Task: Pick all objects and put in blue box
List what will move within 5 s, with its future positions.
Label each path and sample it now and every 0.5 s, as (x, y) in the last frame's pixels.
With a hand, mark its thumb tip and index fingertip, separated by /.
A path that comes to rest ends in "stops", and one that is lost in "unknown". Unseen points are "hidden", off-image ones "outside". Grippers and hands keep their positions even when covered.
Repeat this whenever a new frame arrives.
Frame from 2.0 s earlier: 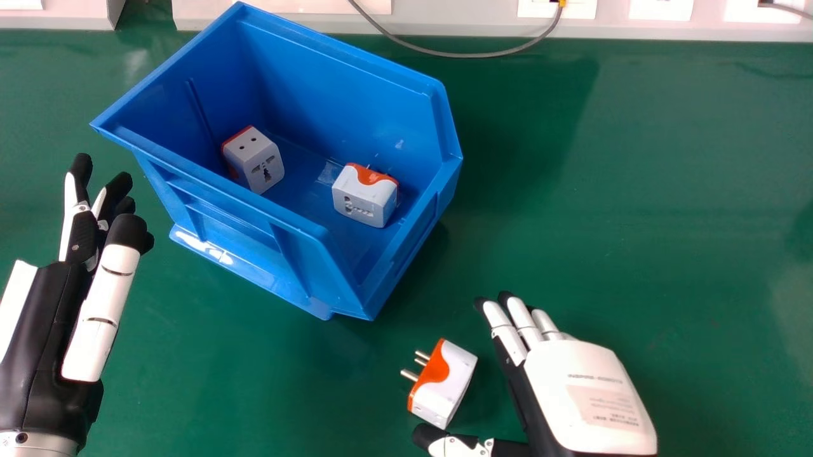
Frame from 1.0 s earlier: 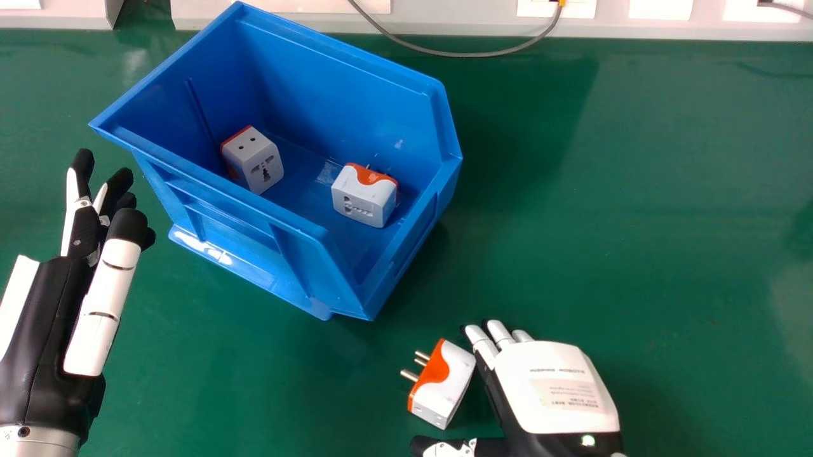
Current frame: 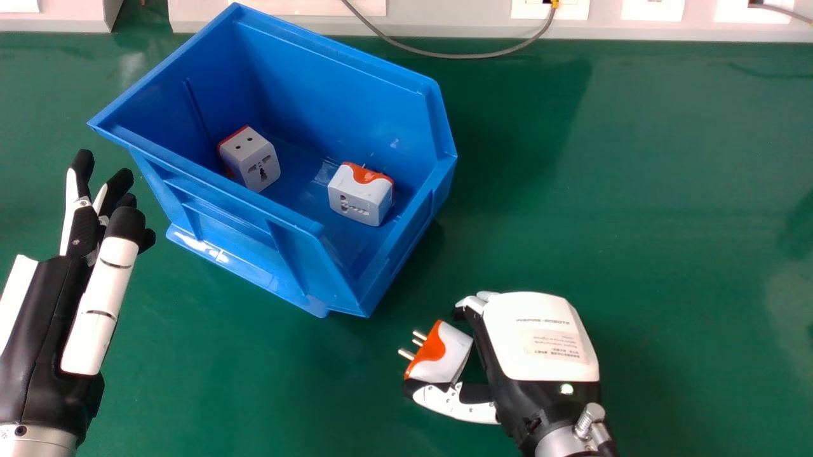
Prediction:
white and orange plug adapter: (438, 355) (438, 365) (482, 334) (476, 250) (418, 151) (373, 105) (346, 139) (325, 164) (313, 174) (314, 140) (315, 143)
left robot hand: (128, 213)/(84, 155) (129, 209)/(85, 149) (130, 205)/(85, 145) (131, 205)/(84, 146) (131, 209)/(83, 150) (134, 211)/(84, 152) (141, 213)/(88, 152) (146, 212)/(91, 151) (149, 209)/(94, 149) stops
right robot hand: (409, 387)/(459, 311) (430, 411)/(453, 319) (476, 386)/(497, 287) (469, 306)/(494, 203) (413, 211)/(436, 102) (372, 164)/(388, 55) (351, 189)/(355, 90) (324, 195)/(328, 101) (285, 173)/(310, 75) (245, 118)/(311, 14) (366, 164)/(436, 49)

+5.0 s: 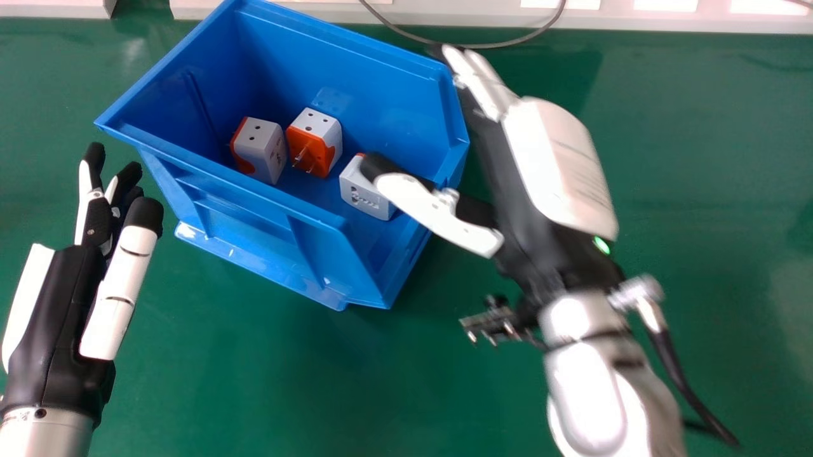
left robot hand: (147, 203)/(95, 147) (154, 187)/(105, 137) (160, 204)/(106, 151) (155, 235)/(95, 178) (144, 253)/(76, 193) (138, 256)/(59, 194) (142, 259)/(61, 201) (150, 271)/(69, 206) (159, 284)/(79, 210) stops
right robot hand: (366, 164)/(436, 49) (586, 168)/(658, 104) (649, 173)/(687, 128) (687, 183)/(703, 150) (696, 207)/(704, 179) (679, 217)/(686, 186) (688, 228)/(693, 190) (693, 229)/(698, 189) stops

